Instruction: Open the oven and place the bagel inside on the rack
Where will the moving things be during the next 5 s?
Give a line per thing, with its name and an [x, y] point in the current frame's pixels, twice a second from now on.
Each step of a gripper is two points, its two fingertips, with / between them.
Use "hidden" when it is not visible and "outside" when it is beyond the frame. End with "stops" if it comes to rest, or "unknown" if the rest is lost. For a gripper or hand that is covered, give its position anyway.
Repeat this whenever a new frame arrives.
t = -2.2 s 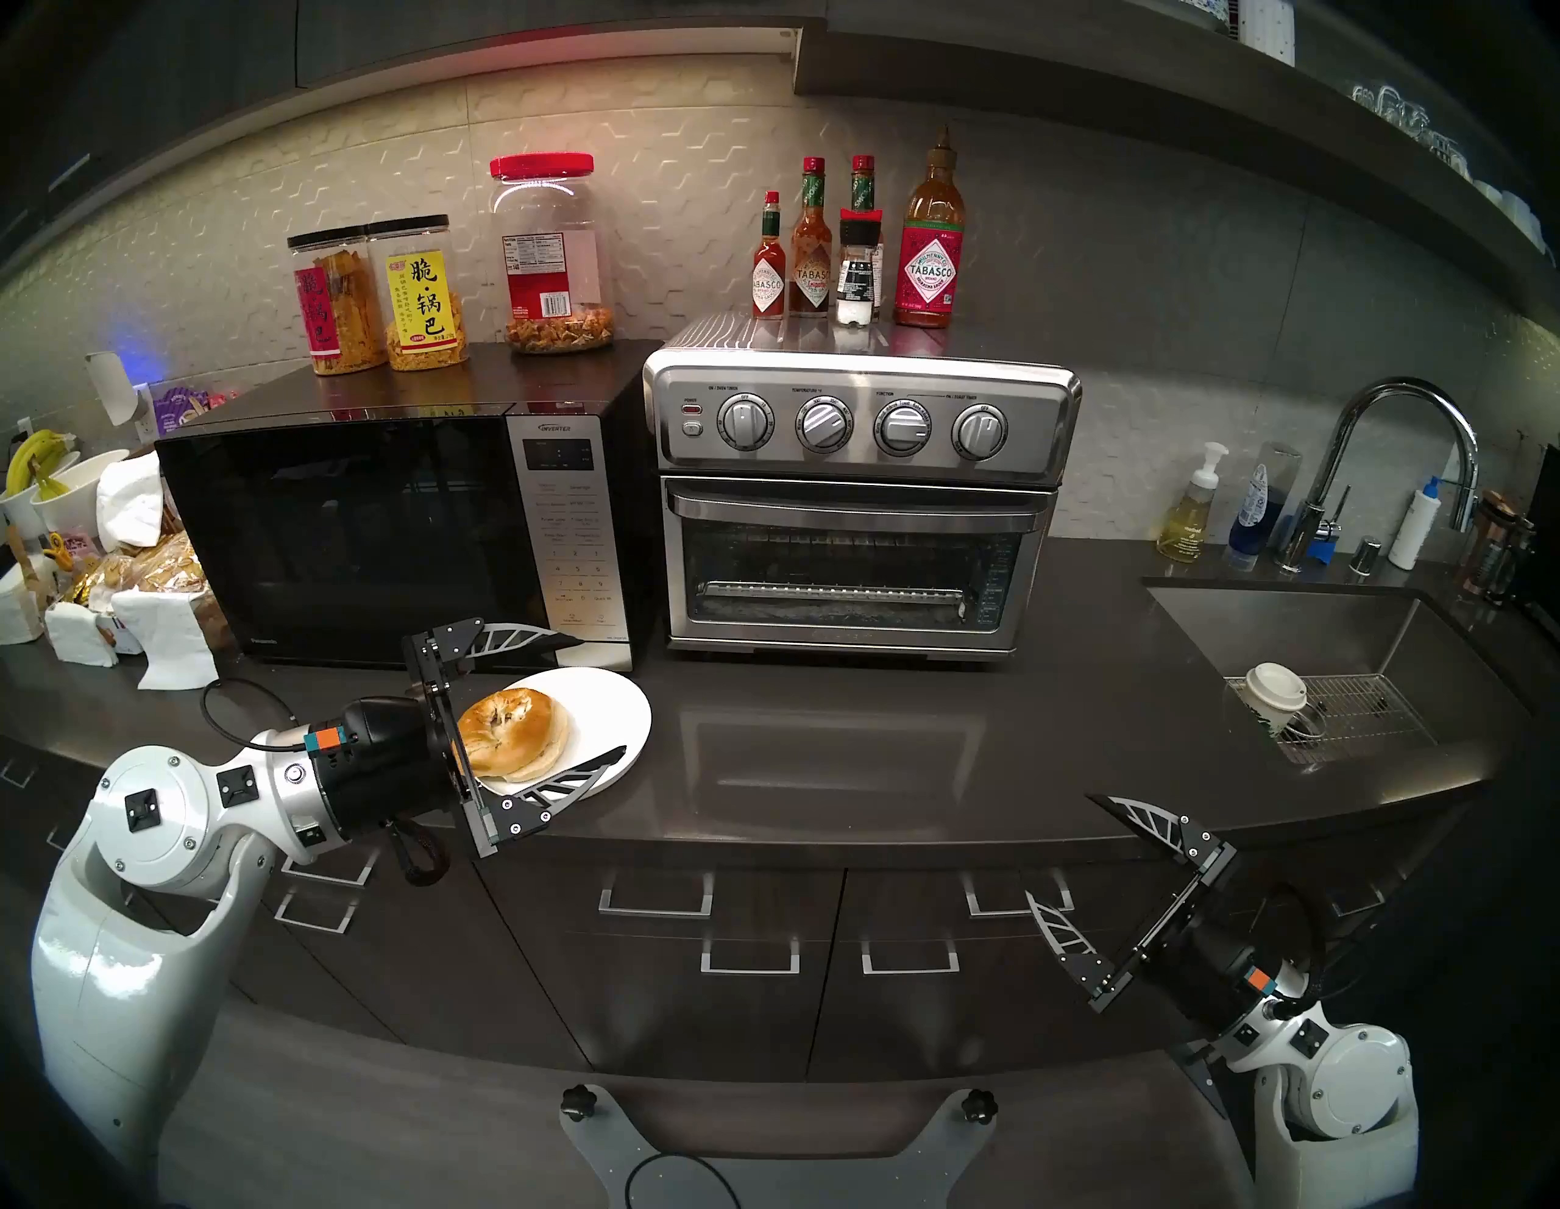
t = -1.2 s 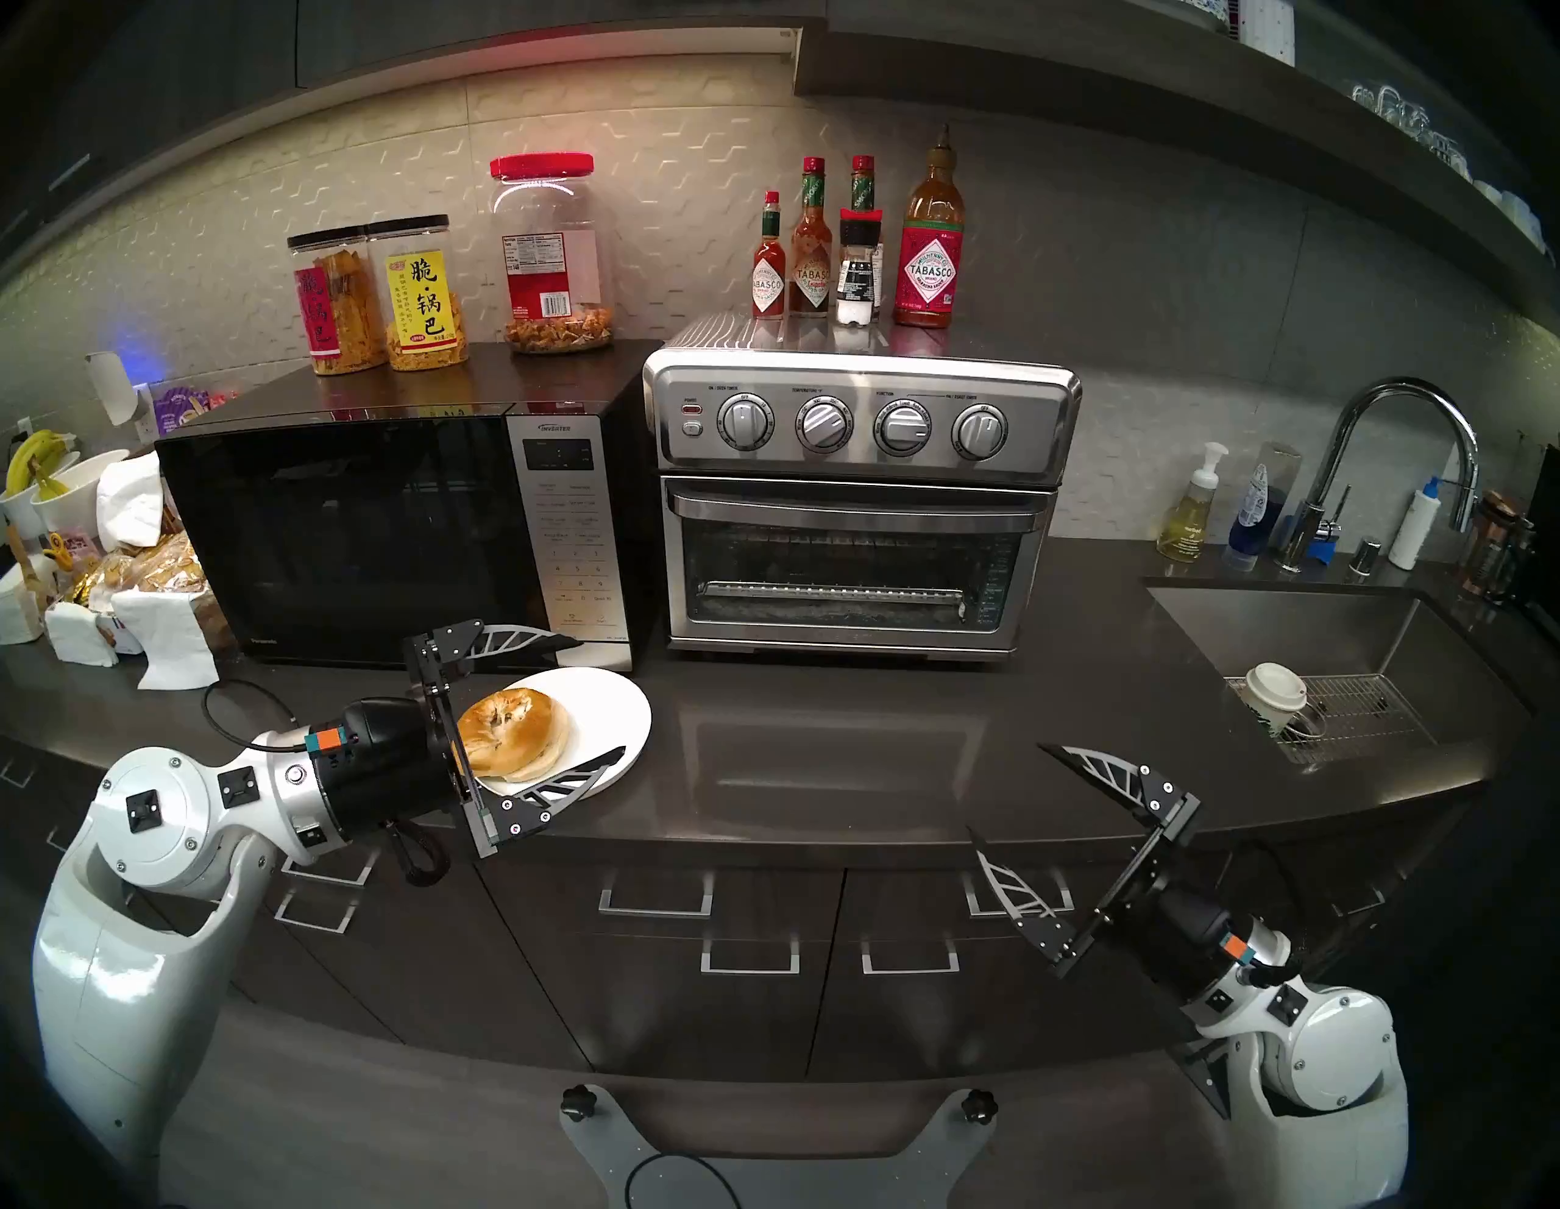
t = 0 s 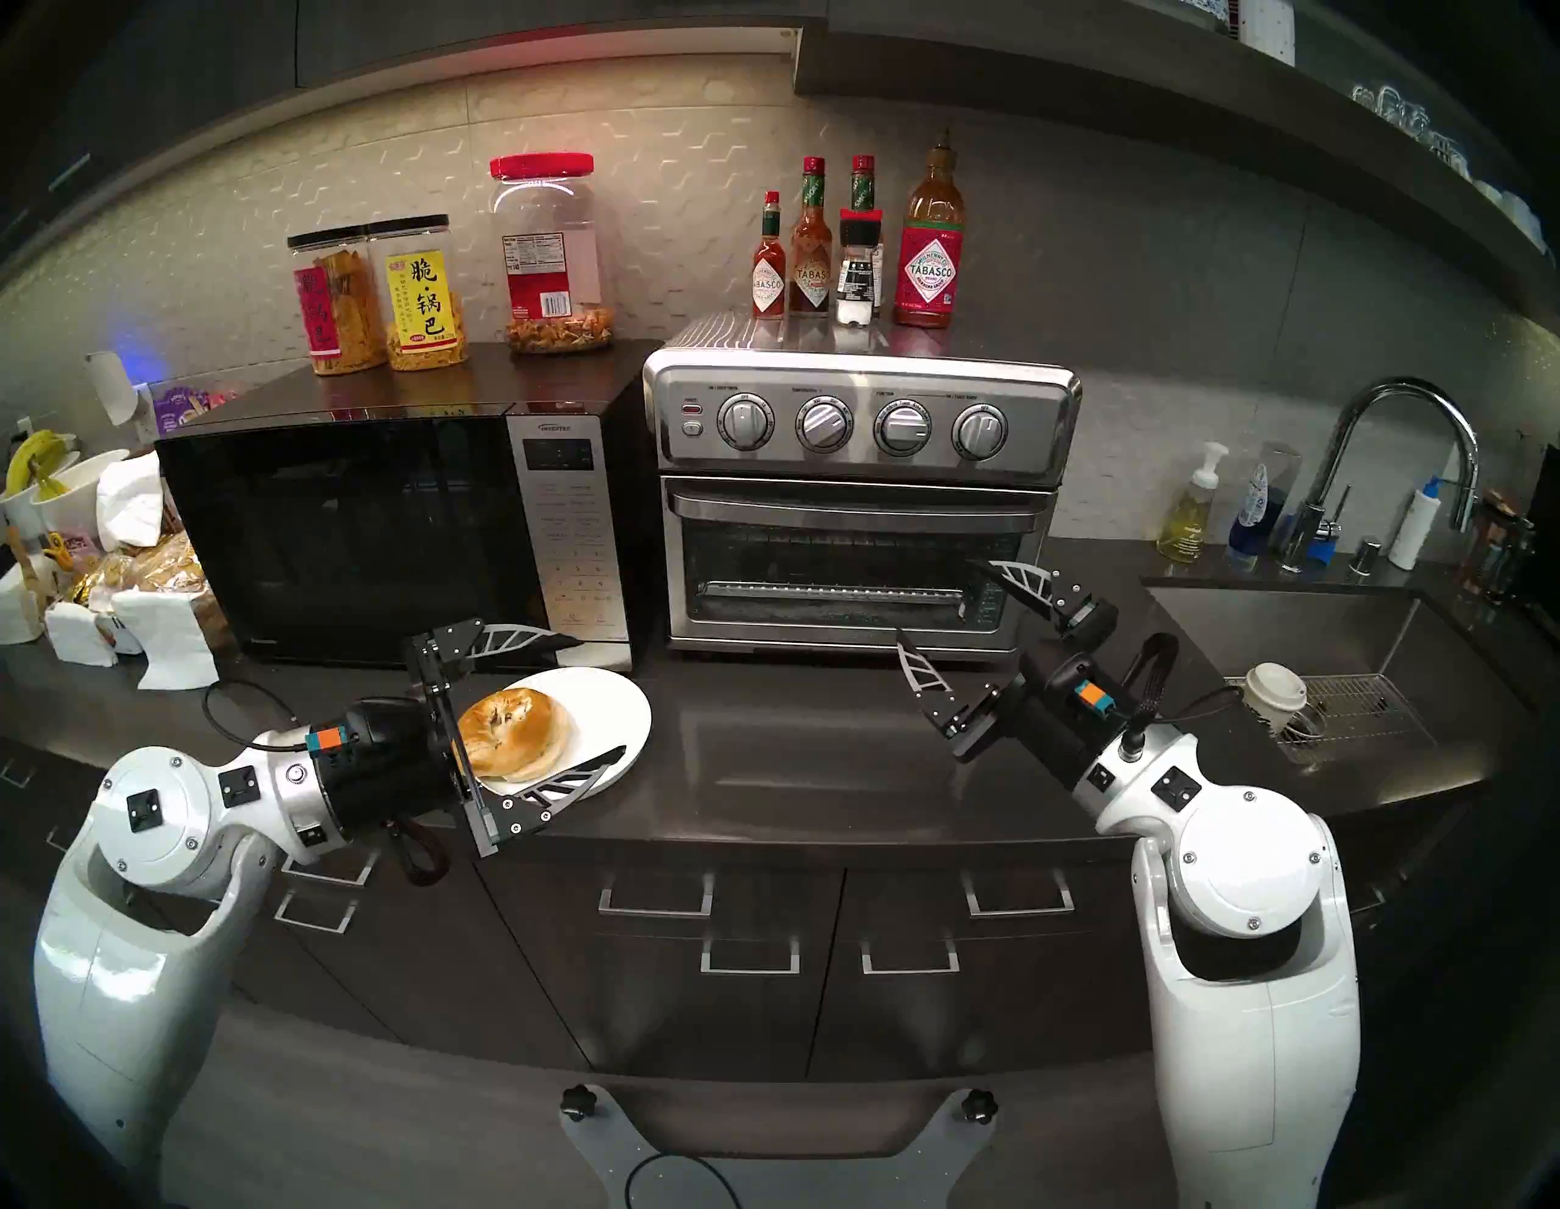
toaster oven door: [851, 568] [851, 568] [851, 568] [851, 568] [851, 568] [851, 568] [851, 570] [851, 575] [853, 593] [855, 625] [858, 661]
robot's right gripper: [977, 567]/[902, 632] [988, 525]/[920, 593] [961, 492]/[899, 563] [917, 491]/[869, 565] [893, 480]/[860, 556] [889, 464]/[873, 537] [885, 492]/[878, 519] [892, 530]/[883, 555] [897, 569]/[887, 593] [895, 646]/[887, 667] [897, 705]/[890, 723]

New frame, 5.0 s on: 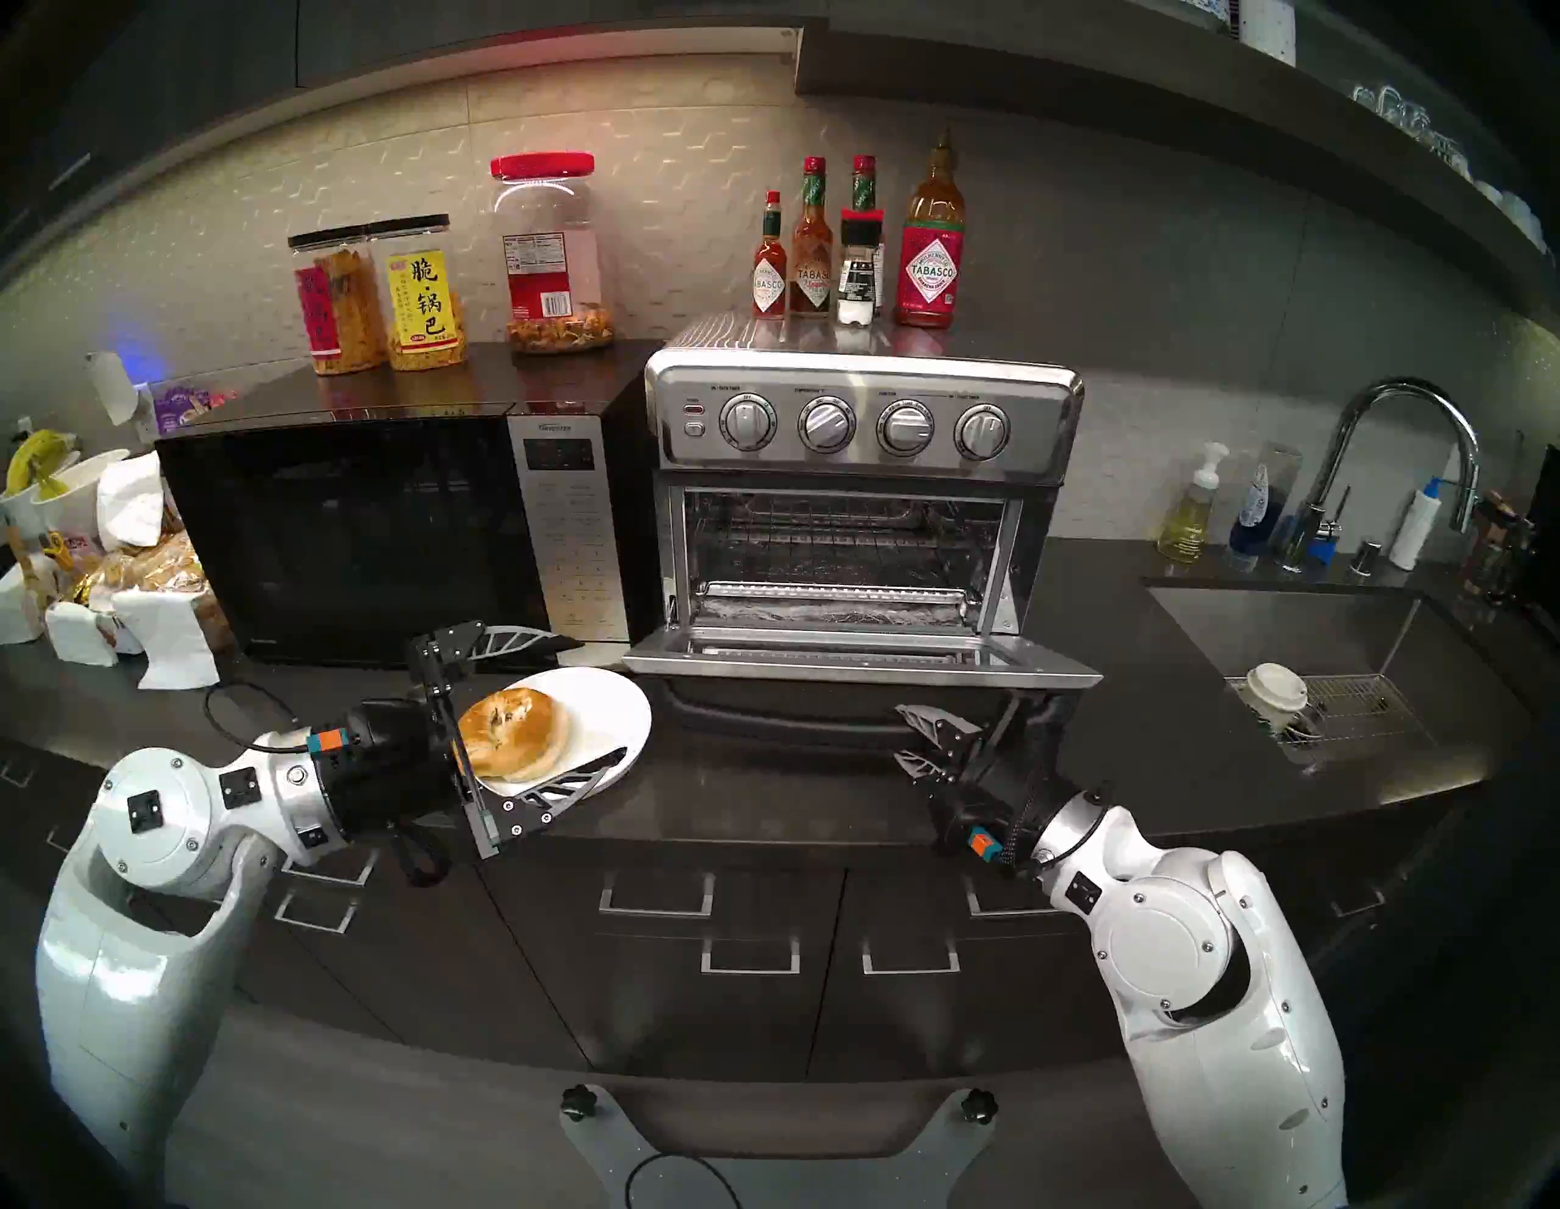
toaster oven door: [858, 661] [862, 669] [865, 678] [867, 686] [865, 691] stops
robot's right gripper: [897, 705]/[890, 723] [914, 716]/[907, 731] [926, 738]/[918, 753] [952, 777]/[946, 789] [998, 779]/[955, 853] [1041, 698]/[973, 778] [1061, 681]/[983, 754] [1101, 652]/[1016, 707] [1140, 628]/[1047, 680] [1142, 621]/[1047, 674] [1146, 617]/[1049, 669]

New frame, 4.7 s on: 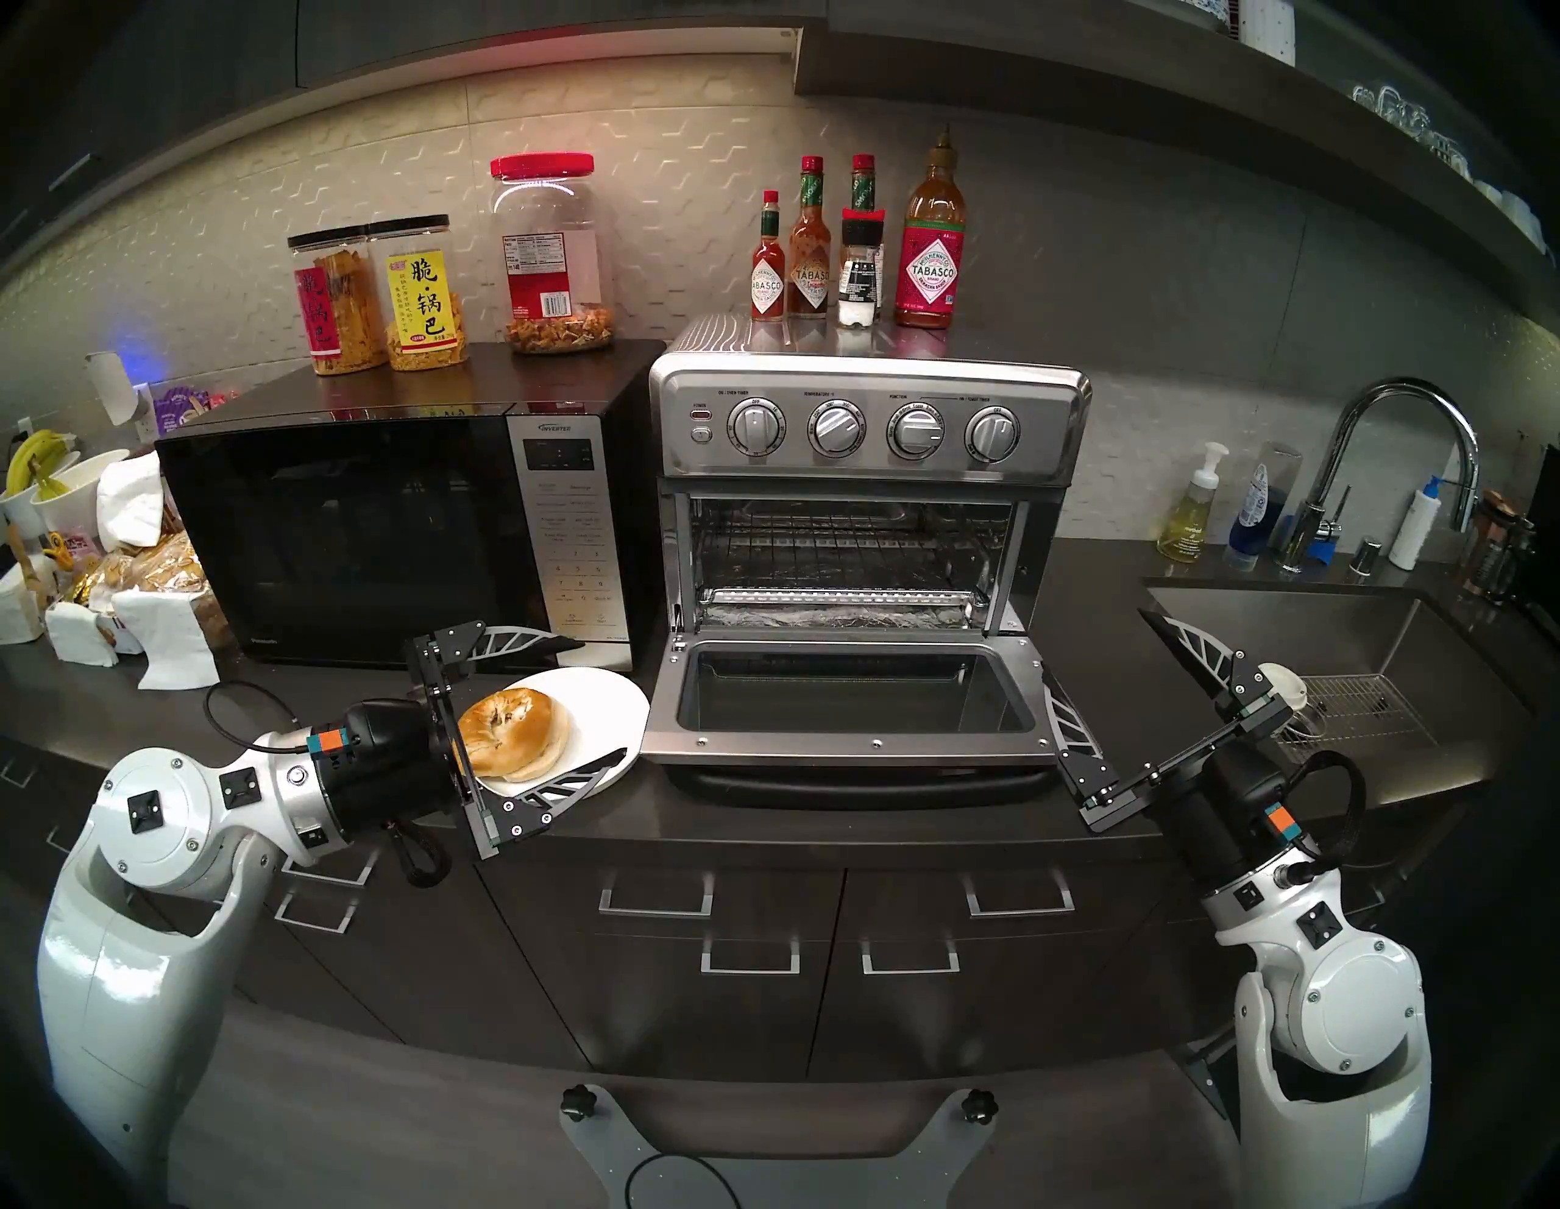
robot's left gripper: [579, 645]/[620, 745] [579, 645]/[620, 745] [579, 645]/[620, 745] [565, 669]/[610, 766] [521, 672]/[575, 759] [493, 679]/[548, 759] [451, 691]/[502, 769] [425, 679]/[474, 757] [424, 687]/[472, 764] [411, 700]/[455, 780] [407, 720]/[447, 803]

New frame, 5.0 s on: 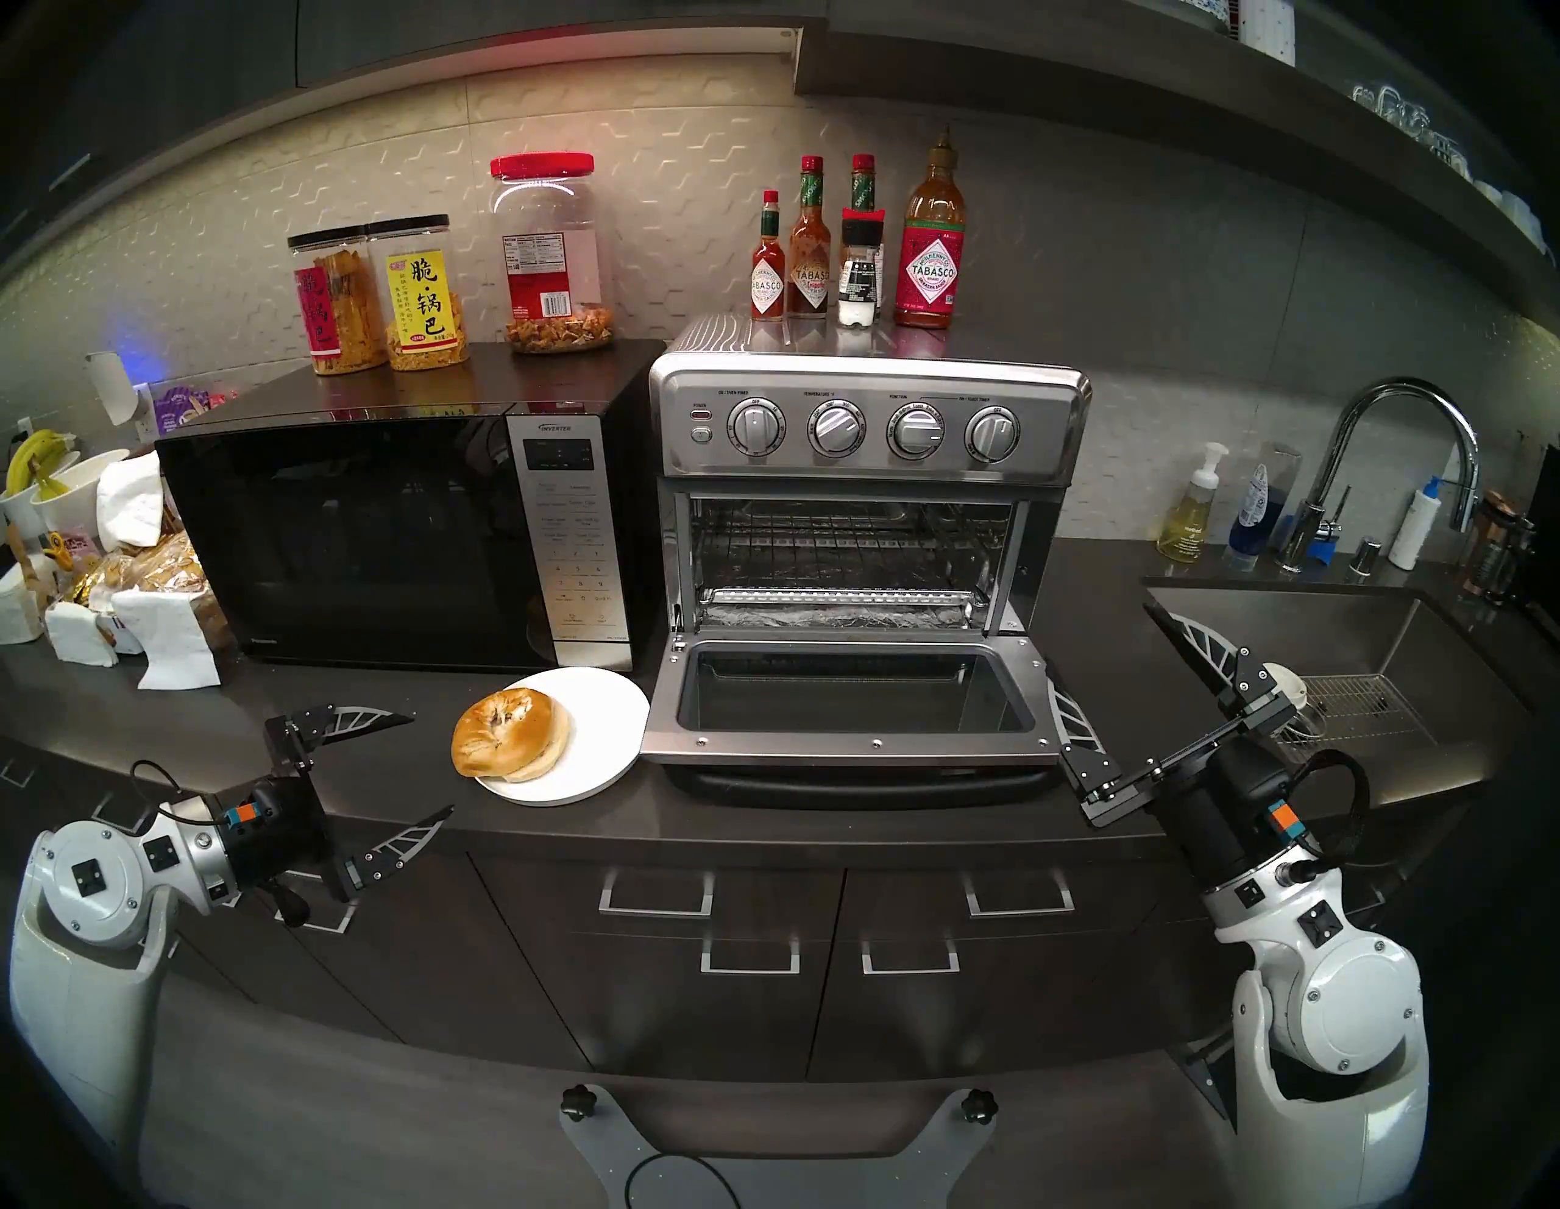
golden bagel half: [505, 731] [505, 731] [505, 731] [505, 731] [505, 731] [505, 731] [505, 731] [507, 731] [515, 727] [534, 721] [544, 717]
robot's left gripper: [407, 720]/[447, 803] [398, 720]/[434, 805] [403, 727]/[435, 810] [413, 719]/[443, 799] [410, 703]/[441, 783] [429, 710]/[456, 787] [436, 698]/[460, 772] [442, 698]/[463, 773] [453, 695]/[472, 769] [479, 679]/[497, 753] [482, 664]/[503, 740]

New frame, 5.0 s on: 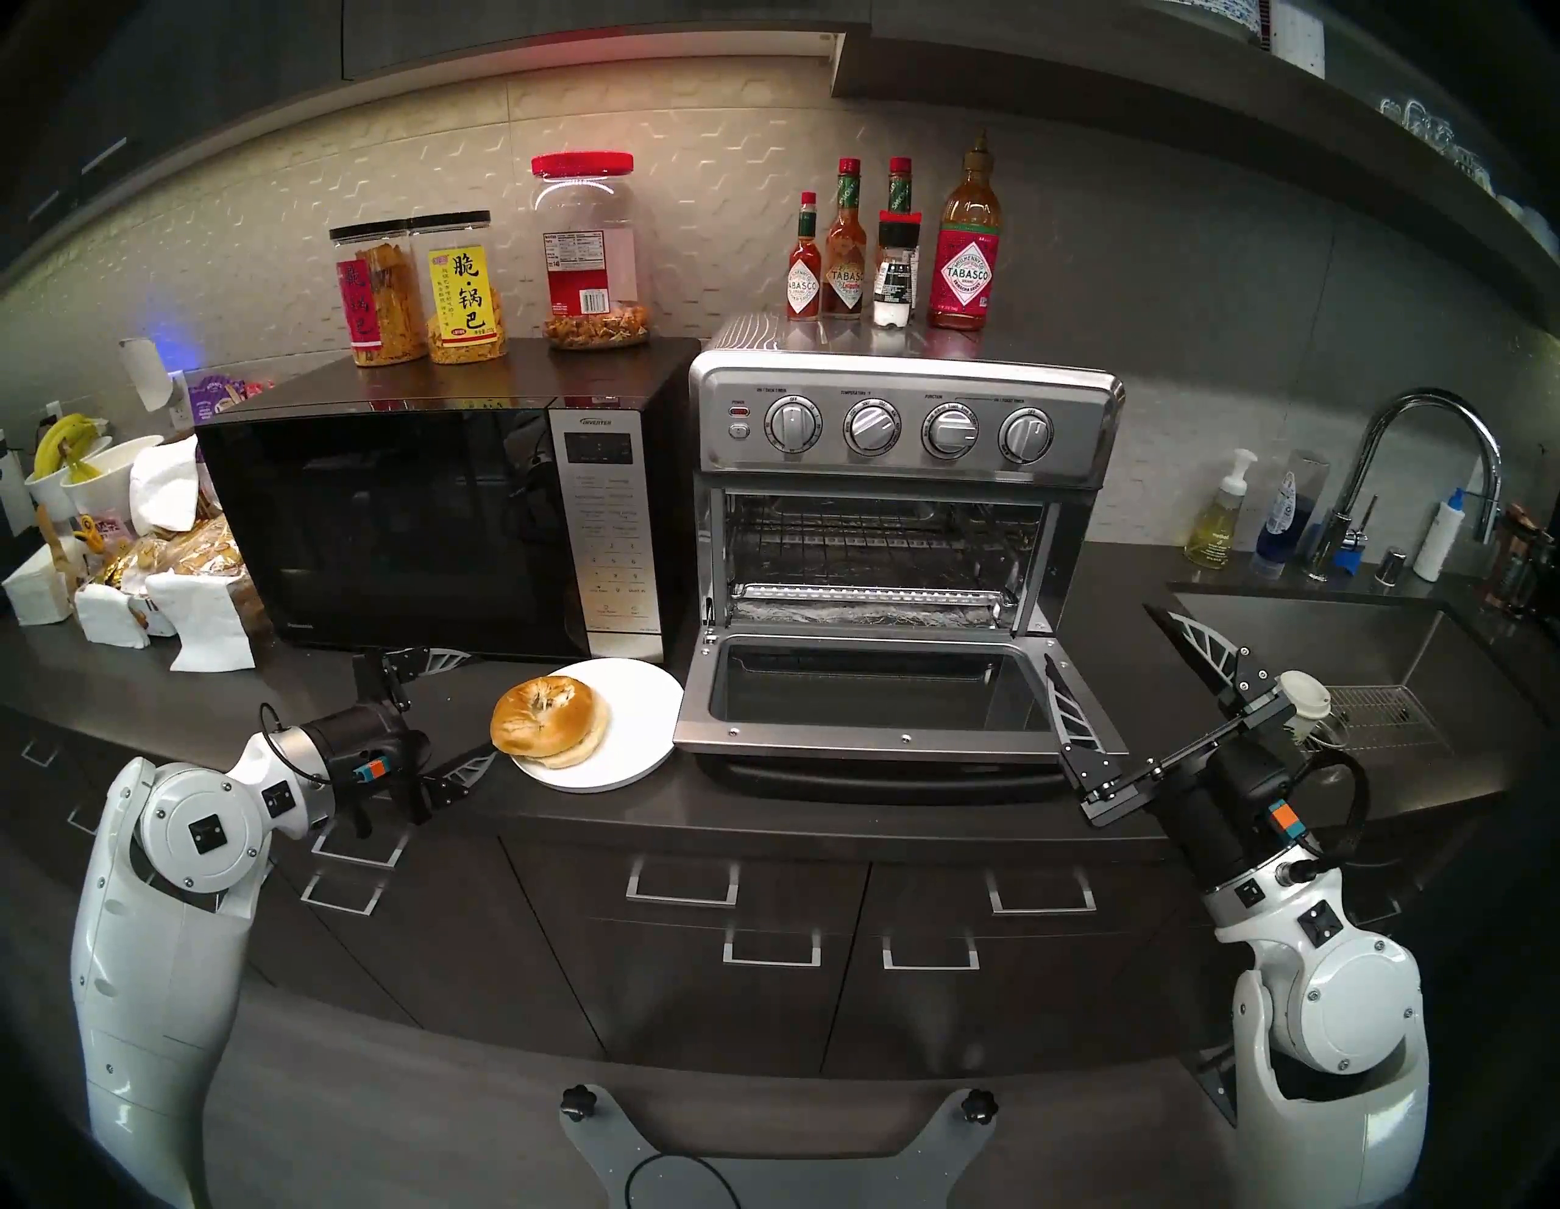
golden bagel half: [544, 717] [546, 722] [547, 717] [548, 713] [551, 716] [558, 718] [561, 712] [564, 708] [570, 706] stops
robot's left gripper: [482, 664]/[503, 740] [491, 693]/[509, 769] [496, 685]/[512, 759] [498, 700]/[504, 730] [499, 693]/[509, 741] [507, 687]/[519, 751] [506, 687]/[513, 727] [511, 676]/[518, 715] [529, 678]/[535, 713] [544, 669]/[552, 733] [545, 695]/[546, 700]

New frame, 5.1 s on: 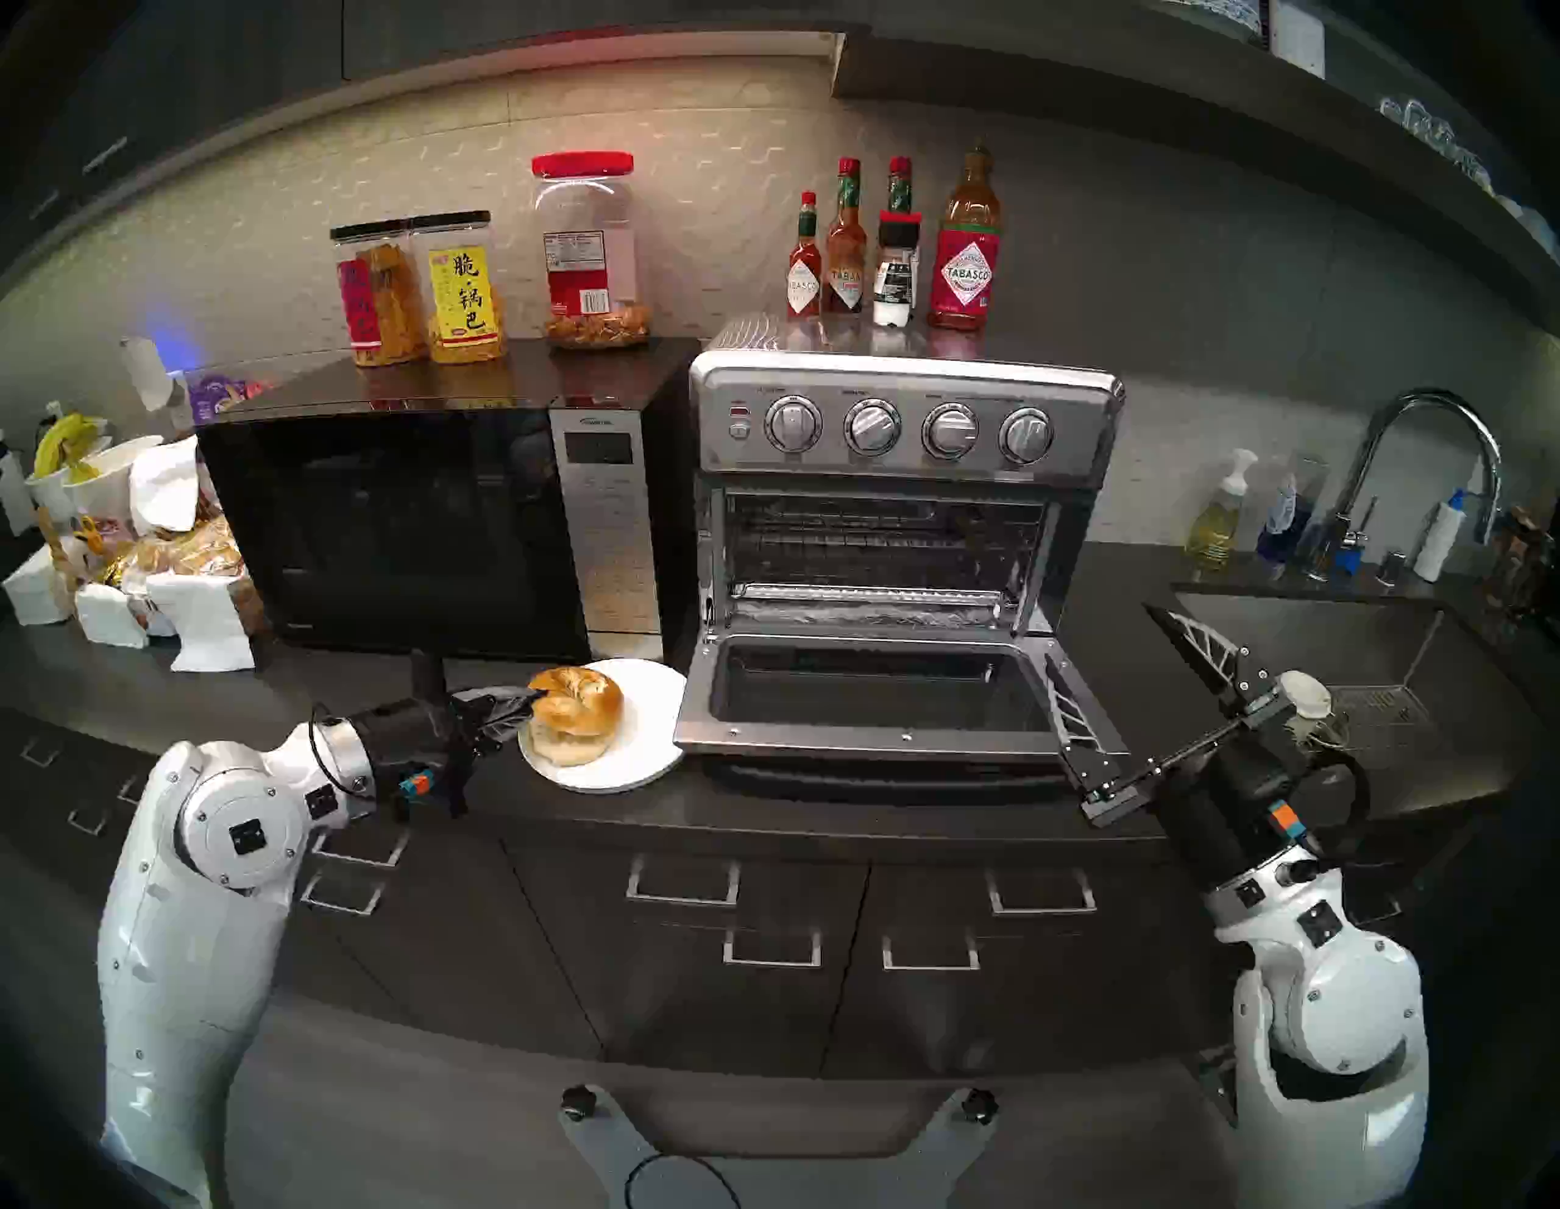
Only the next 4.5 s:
golden bagel half: [575, 702] [561, 674] [563, 687] [536, 692] [534, 712] [543, 719] [553, 720] [564, 708] [582, 696] [629, 678]
robot's left gripper: [542, 691]/[543, 696] [526, 654]/[527, 659] [526, 671]/[527, 677] [502, 671]/[503, 676] [502, 685]/[503, 691] [515, 688]/[514, 694] [532, 685]/[531, 690] [545, 676]/[543, 681] [567, 657]/[565, 662] [618, 641]/[616, 646]

